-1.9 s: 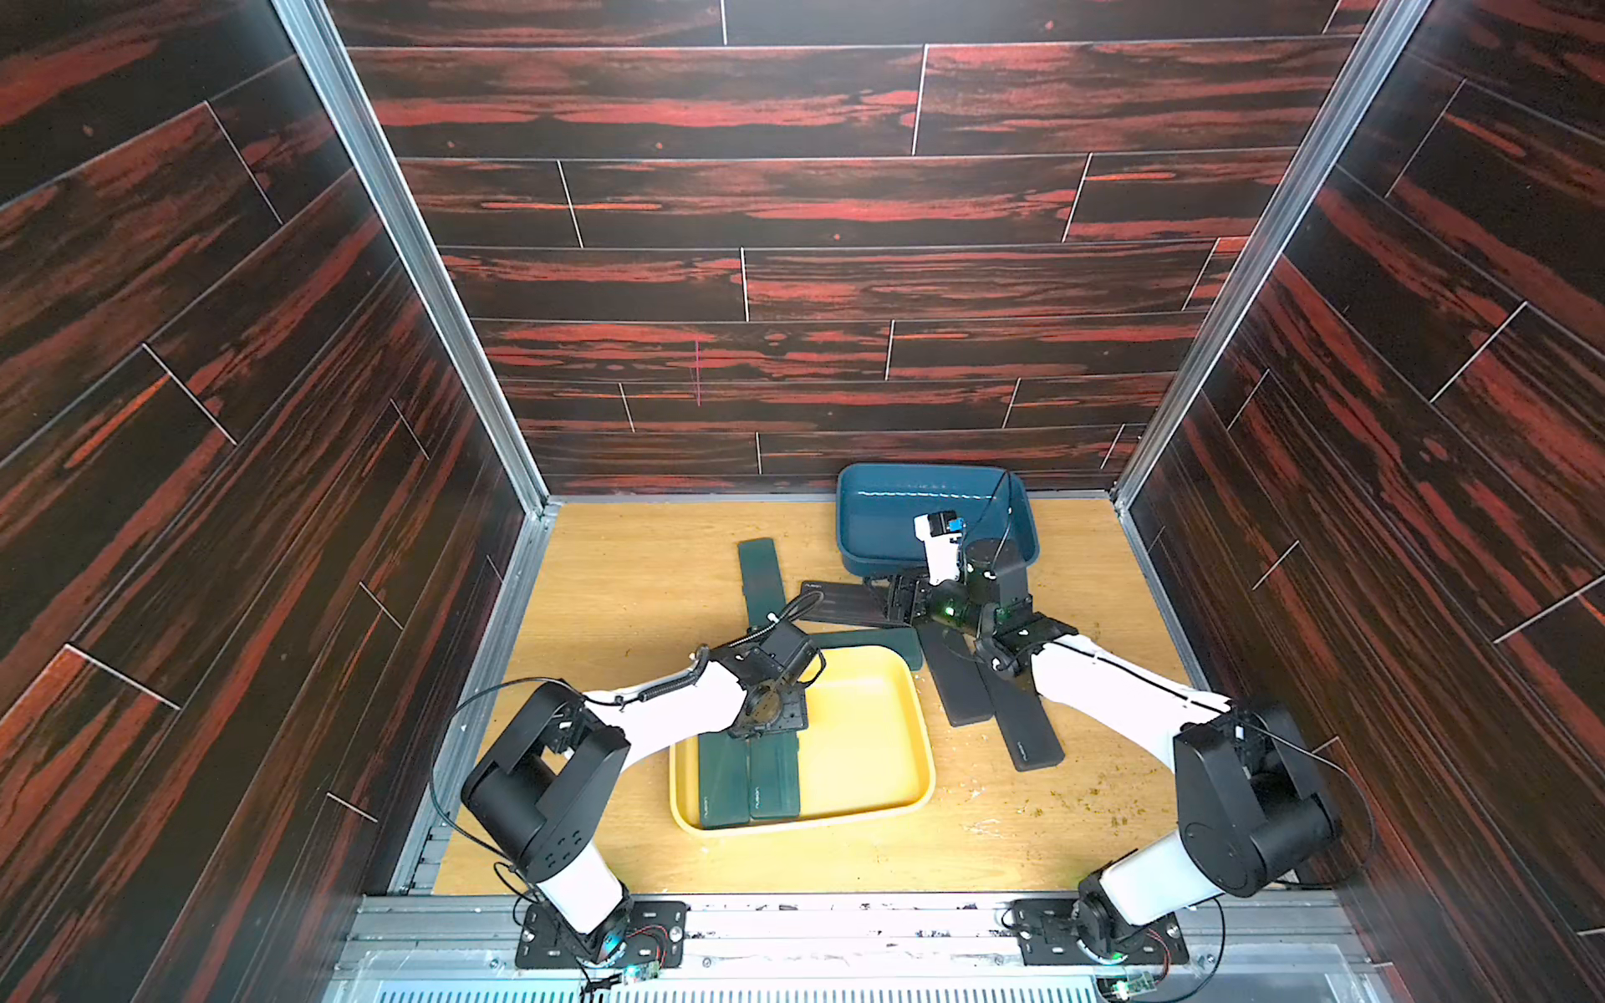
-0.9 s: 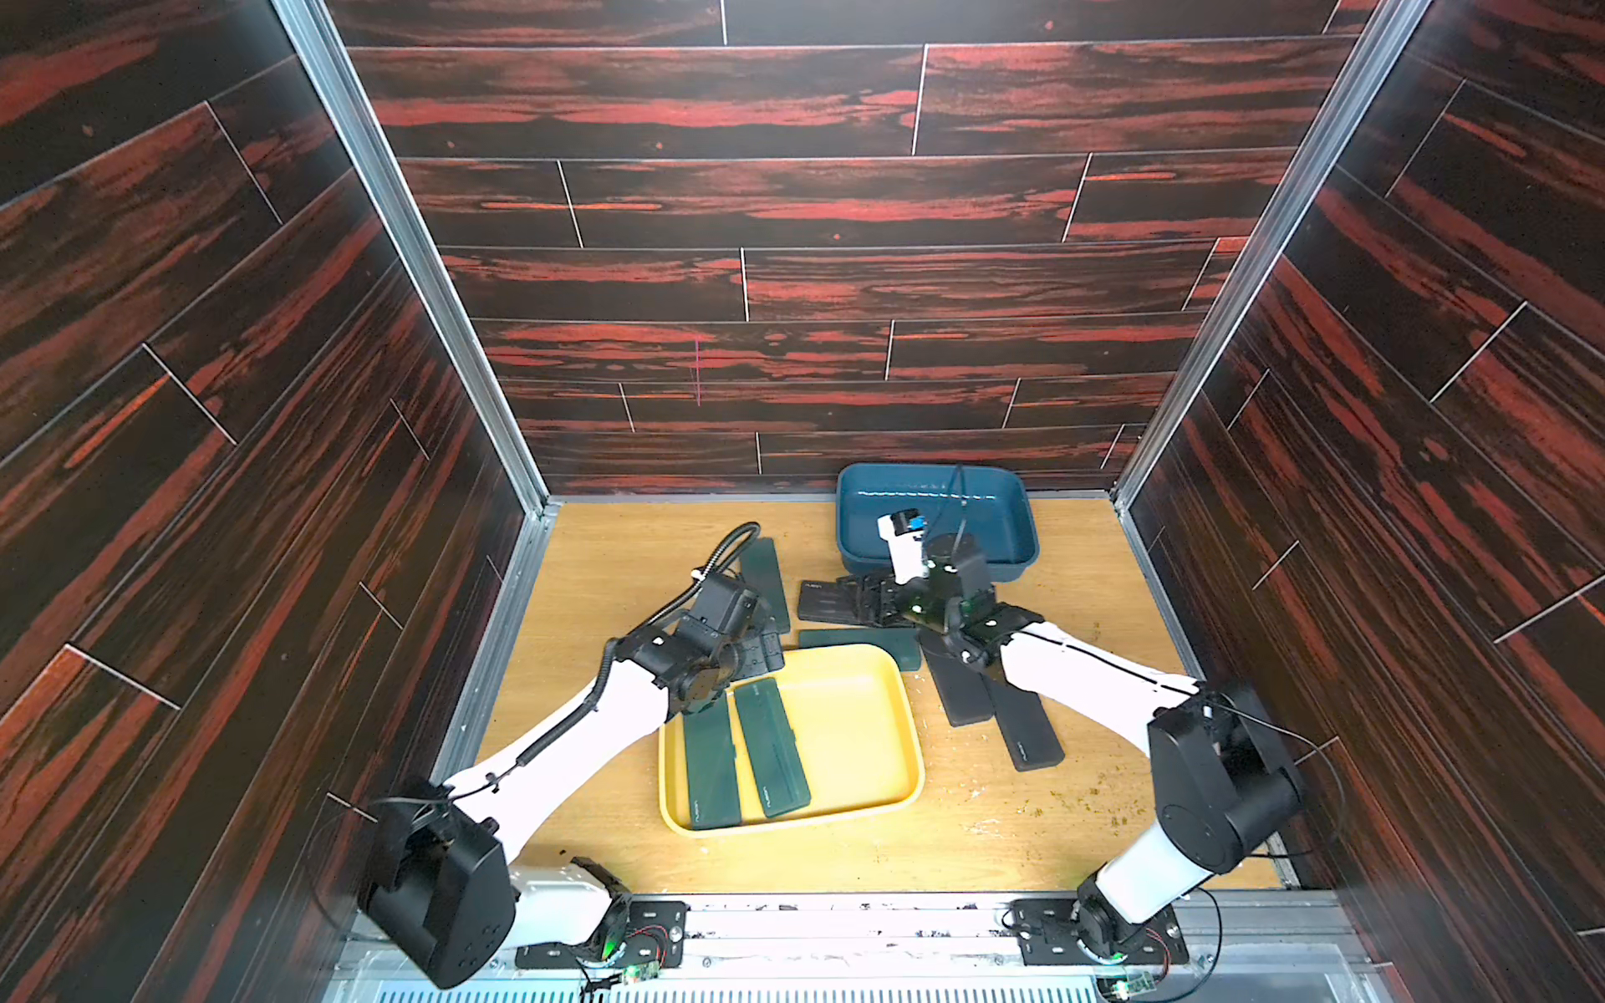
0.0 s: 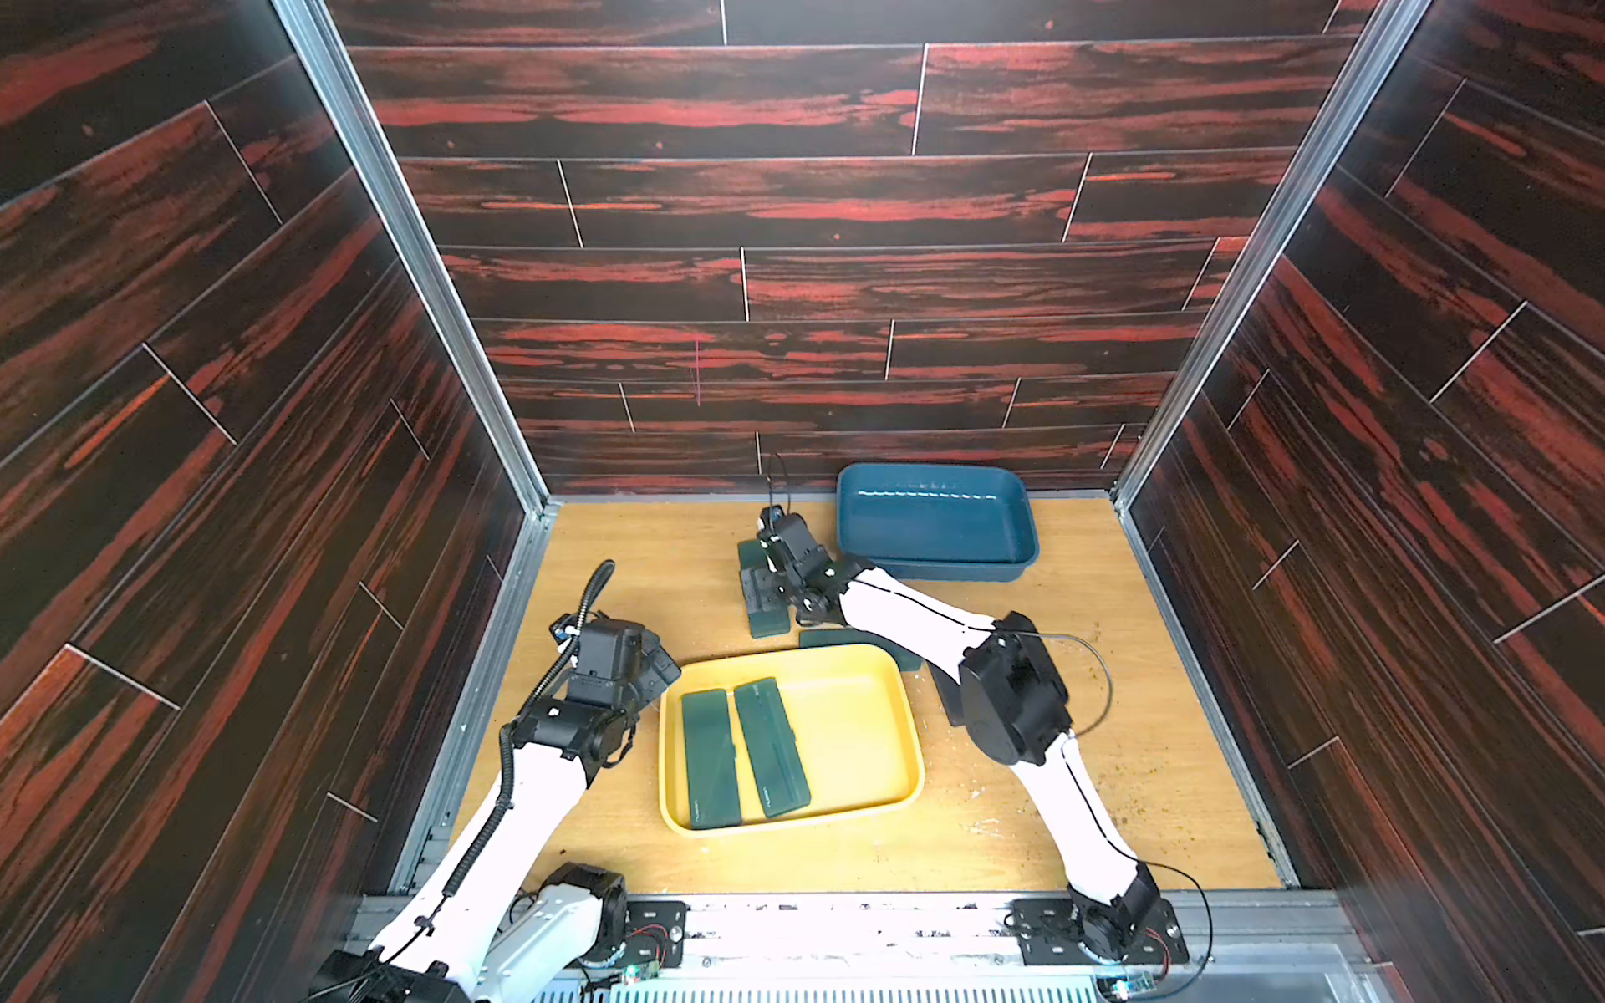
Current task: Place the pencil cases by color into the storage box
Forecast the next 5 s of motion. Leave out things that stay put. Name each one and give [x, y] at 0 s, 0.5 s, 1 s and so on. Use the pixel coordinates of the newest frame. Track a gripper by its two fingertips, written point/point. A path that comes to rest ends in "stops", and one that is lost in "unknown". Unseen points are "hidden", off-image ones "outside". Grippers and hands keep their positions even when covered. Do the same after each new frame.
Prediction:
green pencil case: [762, 587] [762, 587] [762, 587] [763, 587] [765, 584] [780, 576] [818, 570] [849, 585] [856, 687] [845, 731] [835, 737]
robot's left gripper: [608, 697]/[660, 655] [608, 691]/[660, 649] [617, 686]/[668, 644] [621, 689]/[670, 648] [622, 681]/[672, 641] [613, 641]/[667, 603] [633, 615]/[688, 586] [655, 621]/[710, 598] [689, 680]/[745, 665] [684, 701]/[738, 684] [679, 701]/[734, 684]
robot's right gripper: [747, 584]/[795, 571] [739, 590]/[787, 578] [744, 593]/[791, 581] [750, 598]/[789, 588] [750, 596]/[785, 588] [746, 567]/[782, 560] [767, 515]/[808, 507] [841, 599]/[885, 586] [843, 714]/[885, 695] [826, 750]/[866, 732] [818, 752]/[859, 735]

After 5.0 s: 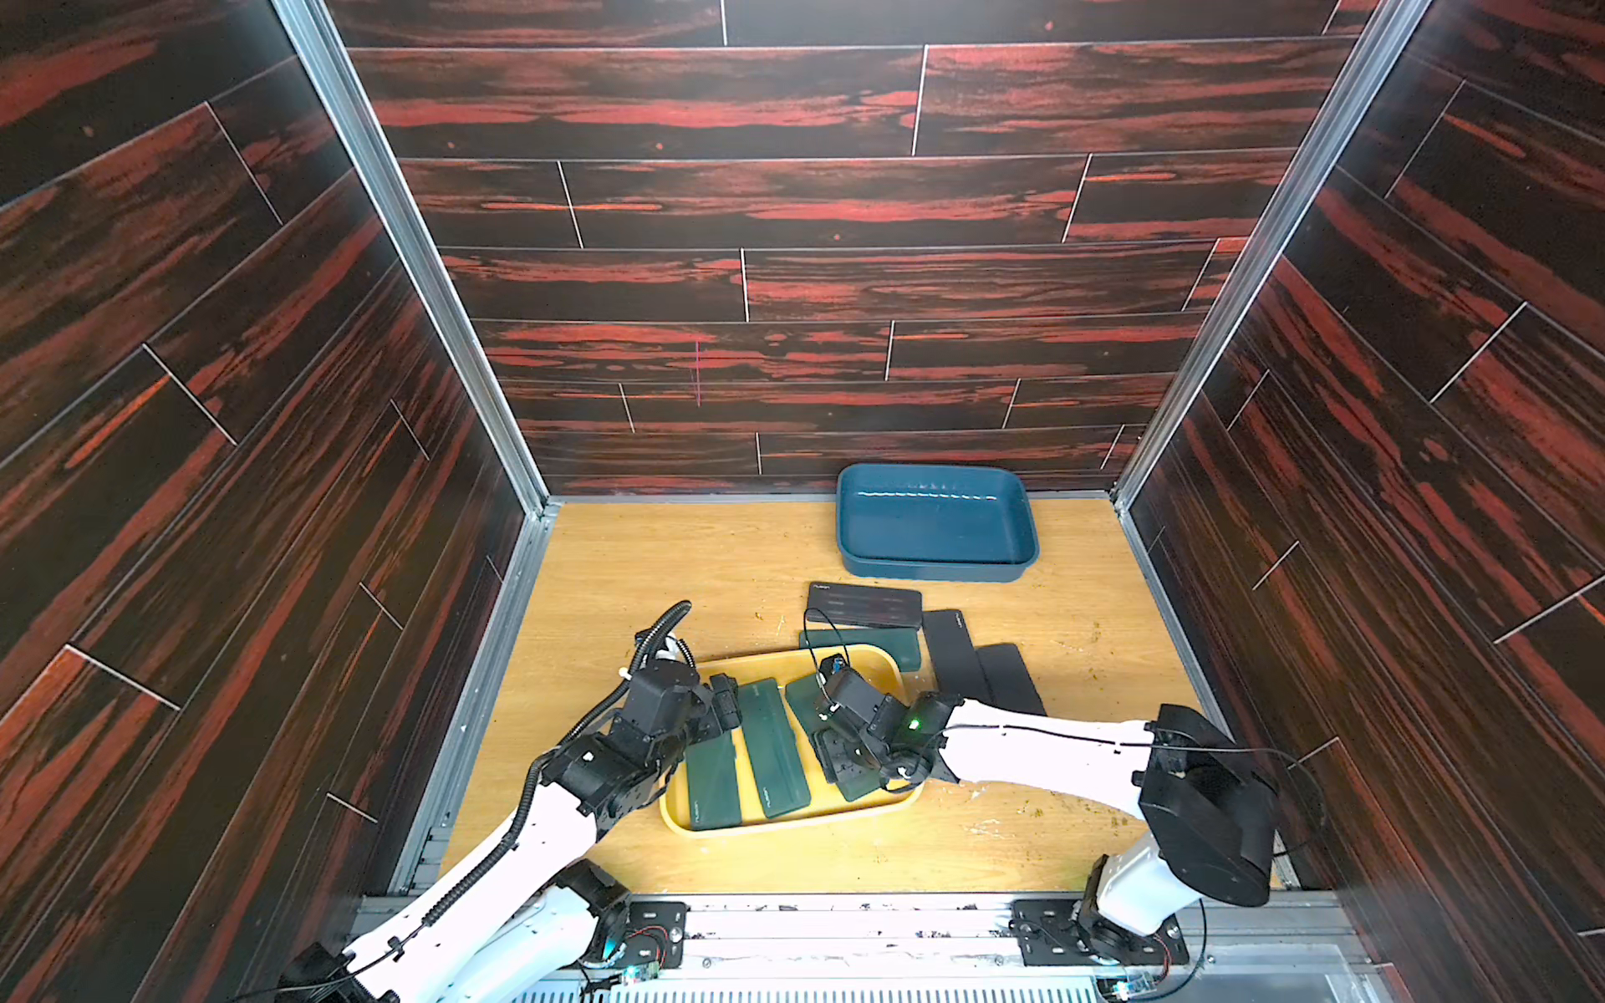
green pencil case: [770, 745] [770, 745] [770, 742] [761, 740] [747, 743] stops
green pencil case: [835, 737] [833, 732] [823, 732] [809, 727] [797, 730] stops
robot's left gripper: [679, 701]/[734, 684] [677, 701]/[733, 684] [673, 702]/[729, 685] [635, 718]/[694, 693] [619, 732]/[679, 699] [610, 743]/[666, 704] [626, 728]/[684, 695] [663, 693]/[722, 670] [708, 691]/[769, 684] [718, 704]/[777, 694] [678, 709]/[735, 687]
robot's right gripper: [818, 752]/[859, 735] [819, 747]/[859, 732] [810, 746]/[850, 732] [794, 742]/[834, 728] [772, 744]/[824, 725] [754, 740]/[805, 720] [784, 683]/[836, 662] [843, 650]/[897, 640] [884, 630]/[937, 622] [897, 633]/[939, 607] [897, 636]/[934, 604]

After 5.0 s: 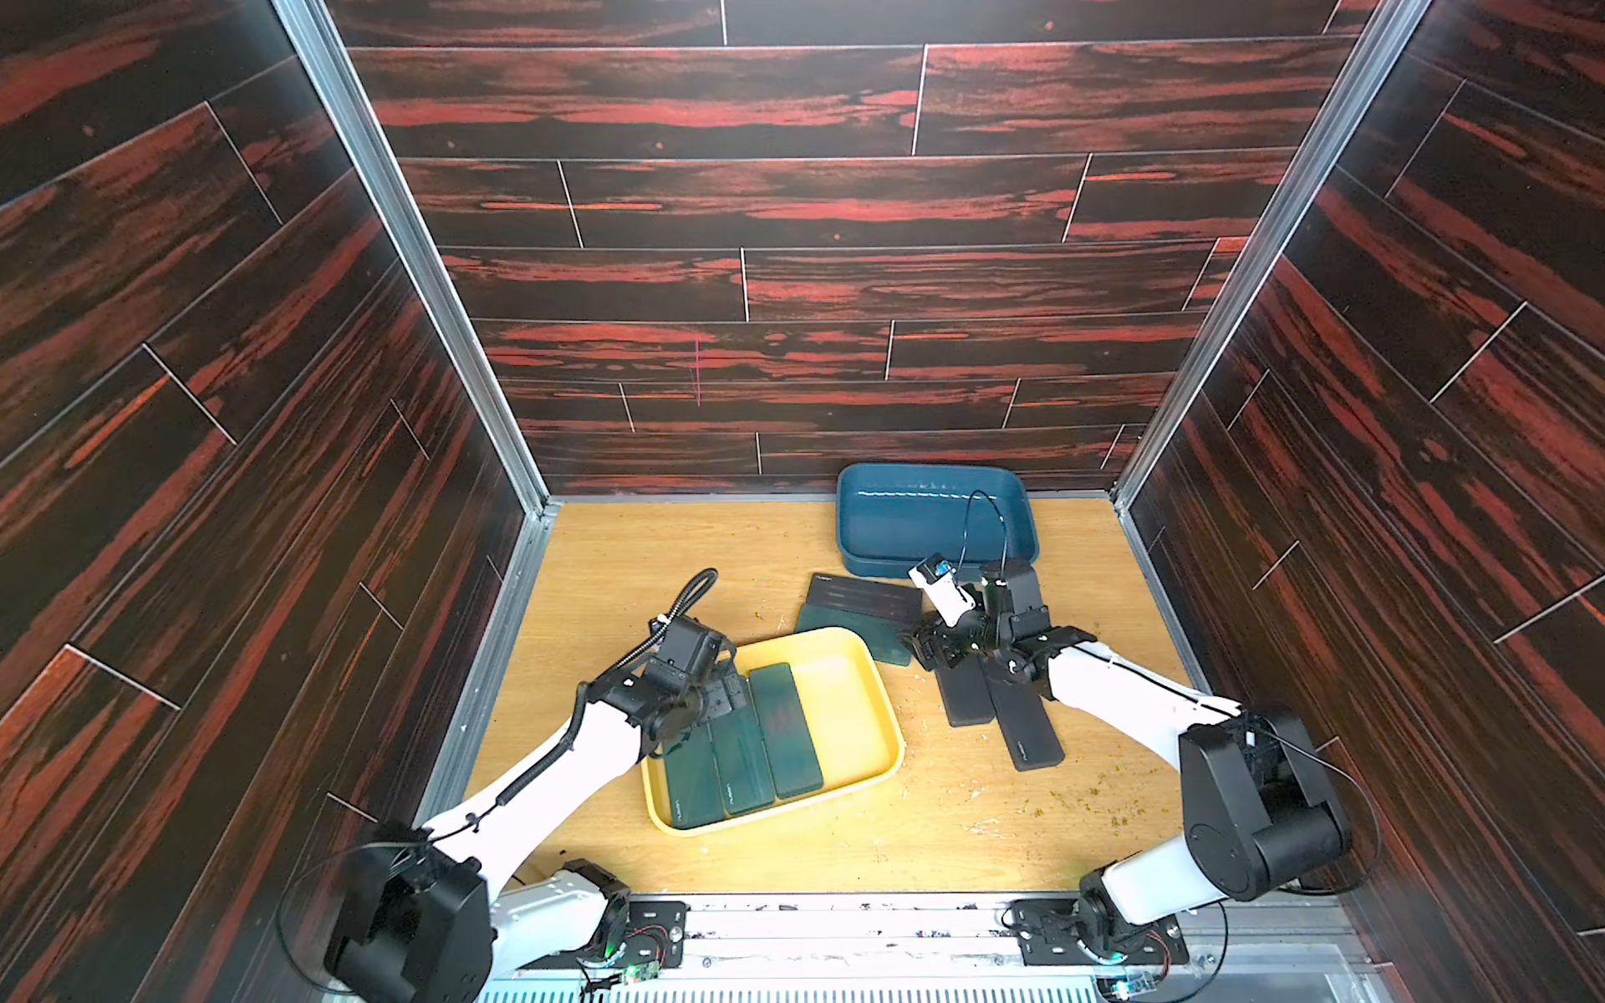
yellow storage box: [772, 730] [770, 730] [754, 712] [737, 699] stops
green pencil case: [690, 757] [688, 755] [677, 729] [665, 712] stops
green pencil case: [737, 745] [737, 743] [725, 722] [712, 709] stops
green pencil case: [785, 730] [785, 728] [773, 713] [758, 705] stops
robot's left gripper: [678, 709]/[735, 687] [668, 687]/[720, 662] [662, 658]/[712, 632] [651, 638]/[697, 610] [654, 624]/[701, 595] stops
robot's right gripper: [897, 636]/[934, 604] [896, 649]/[929, 612] [888, 660]/[917, 619] [875, 660]/[903, 622] [872, 660]/[898, 622] [869, 658]/[893, 622] [862, 658]/[884, 623] [857, 666]/[877, 632] [867, 664]/[888, 629] stops

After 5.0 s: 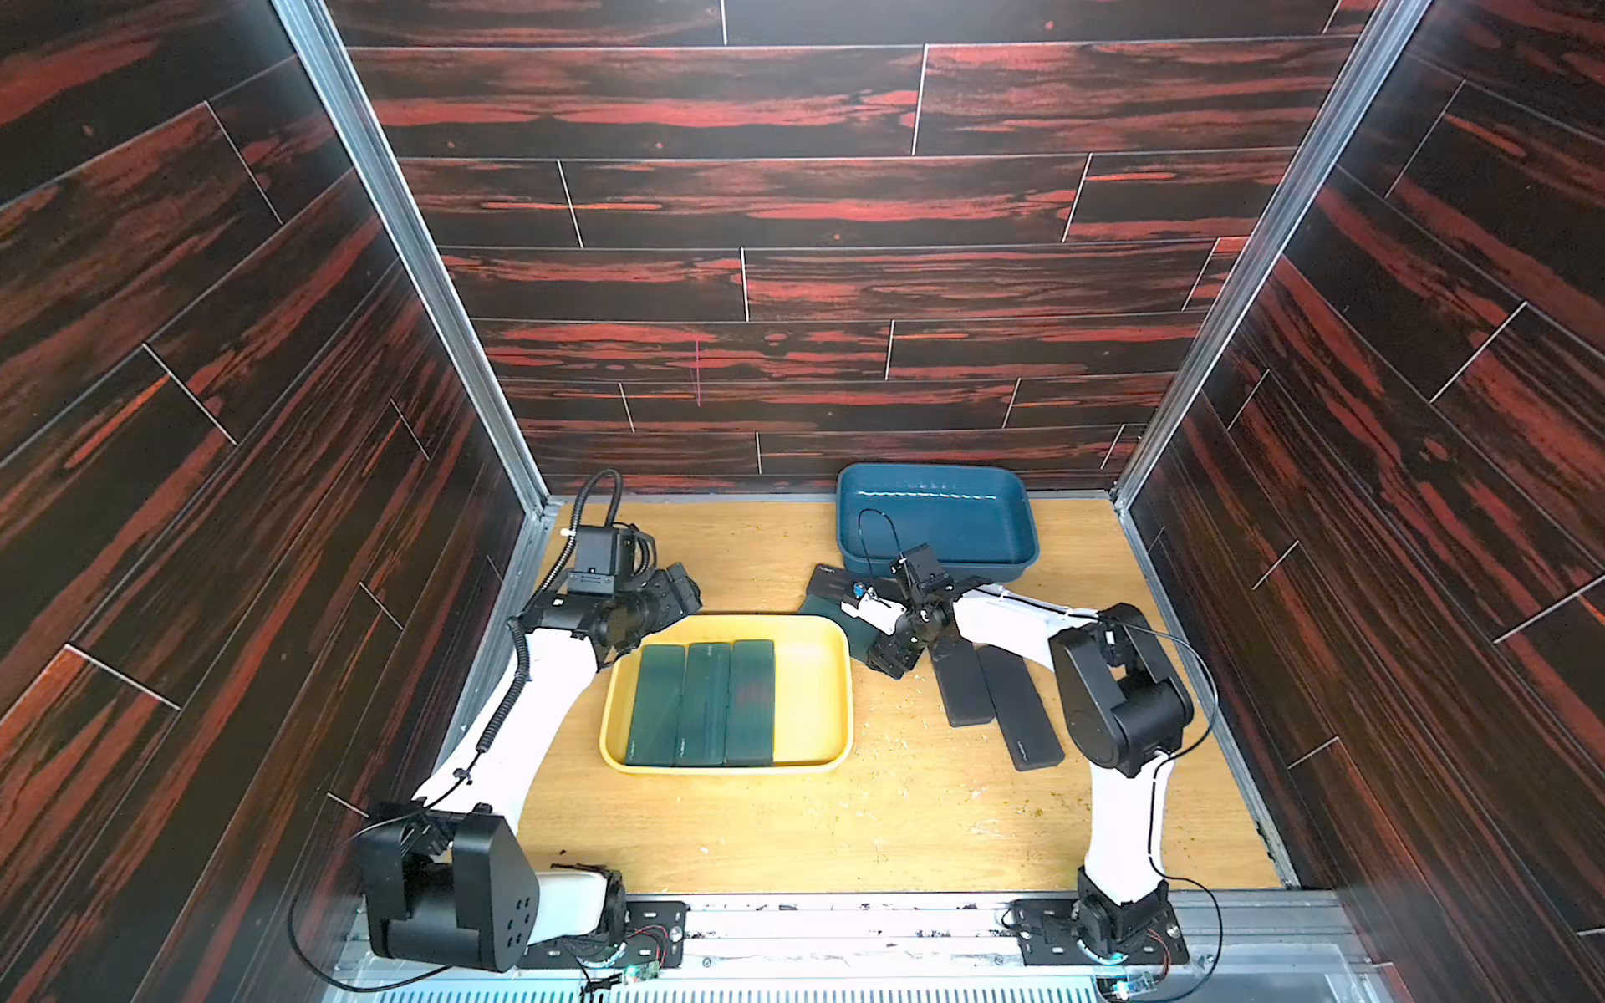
green pencil case: [853, 632] [845, 629] [858, 632] [871, 613] [883, 587] [870, 574] [840, 624] [829, 674] [825, 684] stops
robot's left gripper: [647, 619]/[697, 590] [648, 617]/[697, 589] [647, 617]/[696, 589] [640, 615]/[690, 586] [632, 623]/[683, 593] [629, 647]/[679, 615] stops
robot's right gripper: [870, 666]/[890, 632] [863, 657]/[882, 628] [874, 663]/[894, 634] [888, 646]/[911, 616] [899, 611]/[929, 583] [871, 605]/[908, 582] [835, 658]/[875, 642] [822, 712]/[865, 702] [807, 714]/[851, 711] [799, 707]/[843, 706] [792, 714]/[836, 714]

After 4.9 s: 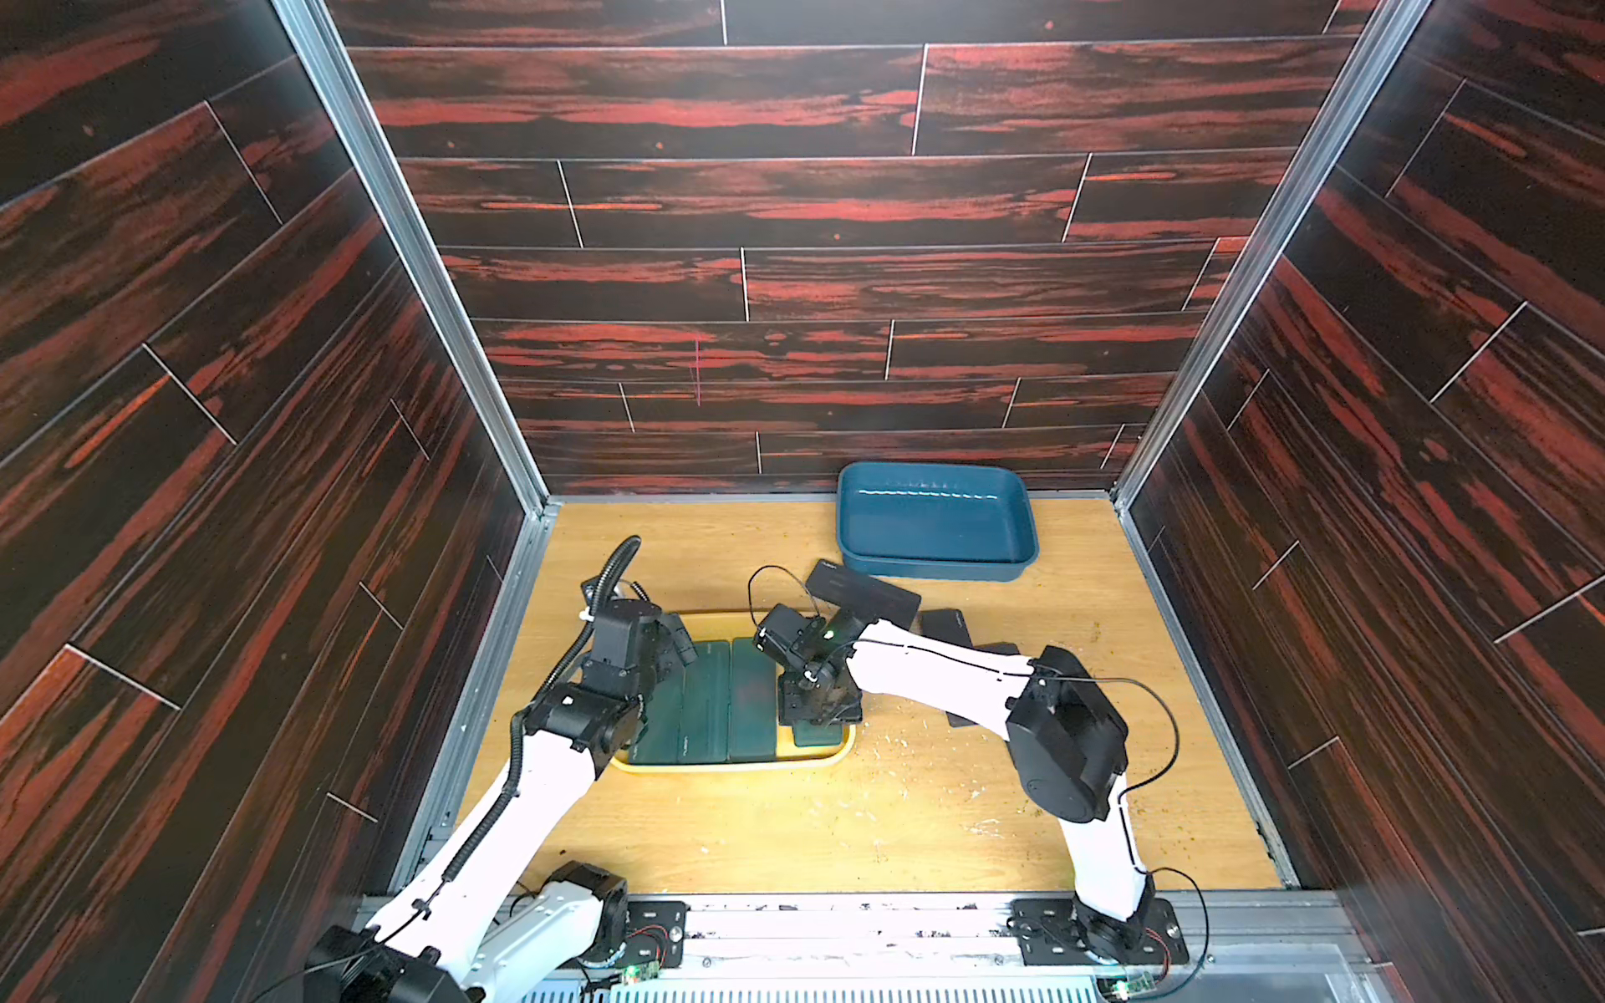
yellow storage box: [732, 690] [737, 695] [742, 700] [745, 710] [744, 709] [733, 698] [695, 667] [664, 639] stops
green pencil case: [659, 705] [662, 712] [664, 721] [662, 742] [662, 741] [655, 723] [620, 678] [596, 642] stops
green pencil case: [707, 702] [708, 706] [710, 711] [712, 730] [712, 729] [703, 713] [667, 677] [639, 646] stops
green pencil case: [752, 700] [754, 700] [755, 700] [757, 712] [757, 712] [748, 703] [715, 674] [684, 646] stops
green pencil case: [812, 687] [814, 690] [815, 693] [812, 700] [810, 699] [803, 693] [767, 673] [734, 651] stops
robot's left gripper: [622, 651]/[678, 625] [618, 650]/[675, 624] [617, 657]/[676, 630] [646, 683]/[699, 651] [654, 686]/[701, 651] [635, 656]/[676, 617] [616, 618]/[651, 579] [595, 580]/[623, 540] [675, 551]/[724, 530] [747, 635]/[808, 644] [786, 684]/[844, 714]
robot's right gripper: [793, 715]/[838, 714] [788, 714]/[831, 713] [784, 718]/[840, 707] [755, 666]/[806, 643] [801, 678]/[851, 647] [831, 682]/[880, 650] [852, 684]/[903, 654] [866, 674]/[921, 650] [929, 536]/[982, 544] [919, 510]/[966, 511] [910, 515]/[953, 516]

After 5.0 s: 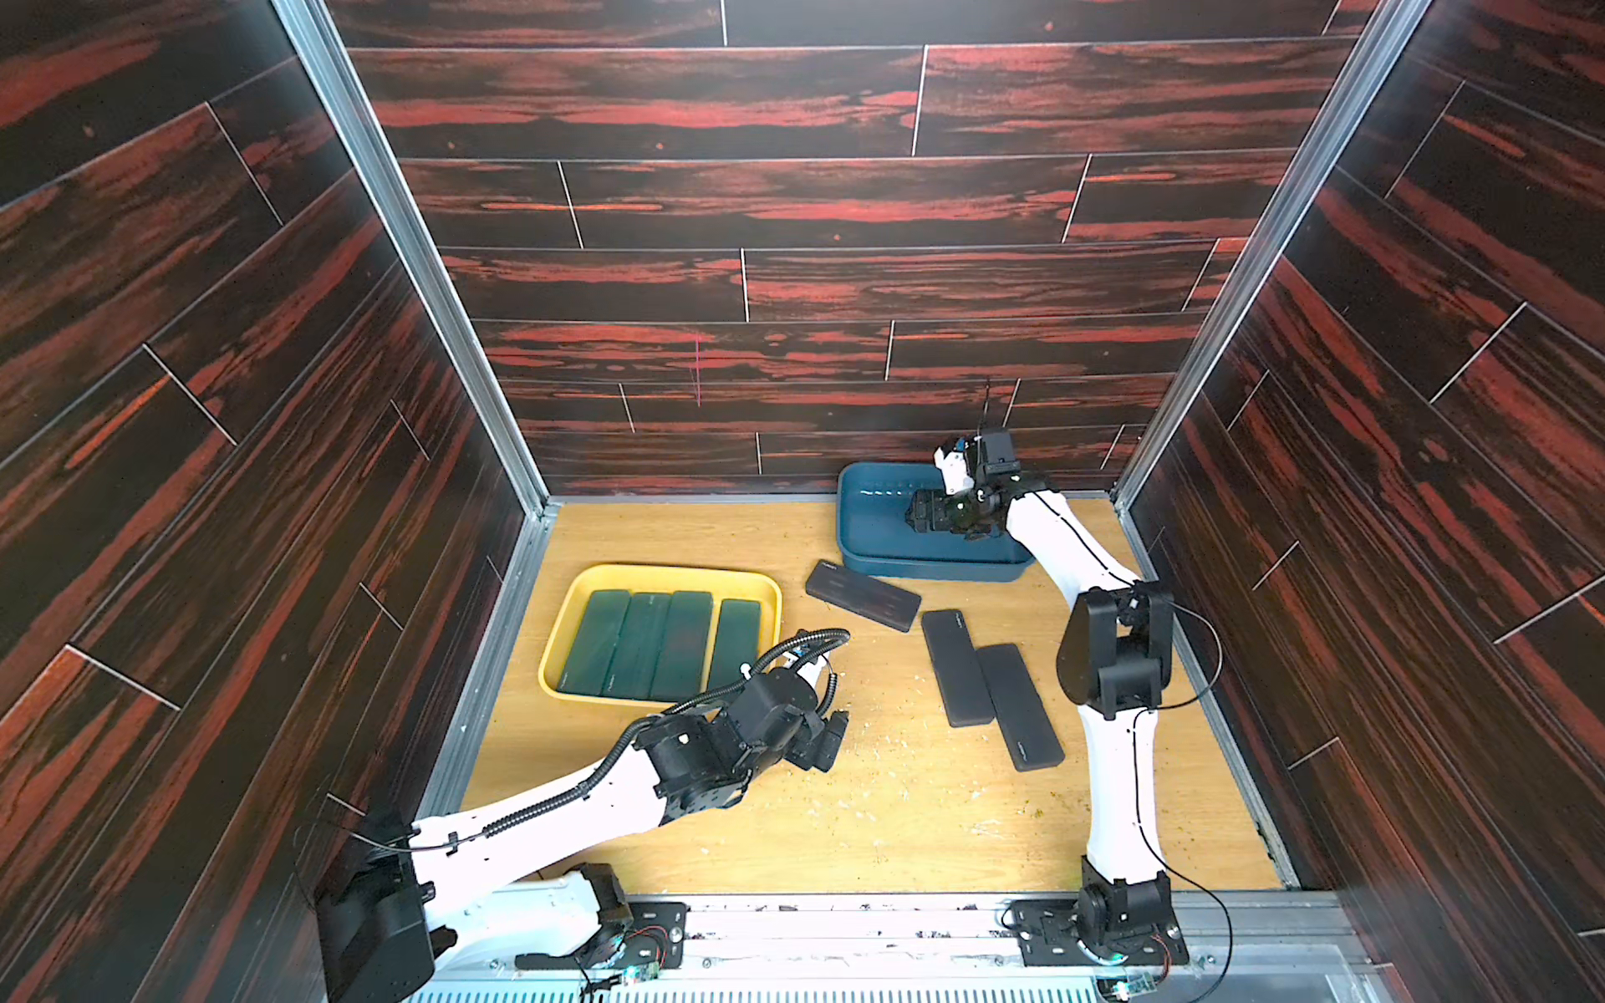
blue storage box: [935, 519] [935, 519] [944, 531] [966, 564] stops
black pencil case: [1018, 705] [1018, 705] [1019, 706] [1021, 717] [1023, 735] stops
robot's left gripper: [786, 685]/[844, 715] [790, 702]/[847, 734] [796, 702]/[852, 733] [797, 701]/[853, 733] [785, 694]/[845, 720] [775, 677]/[840, 682] [728, 667]/[791, 650] [692, 662]/[751, 637] stops
robot's right gripper: [909, 516]/[952, 517] [903, 540]/[944, 541] [896, 566]/[932, 568] [903, 603]/[940, 604] [894, 630]/[930, 629] [903, 590]/[946, 575] [853, 637]/[893, 608] [836, 666]/[873, 638] [841, 645]/[877, 615] [842, 631]/[877, 601] [839, 622]/[874, 592]

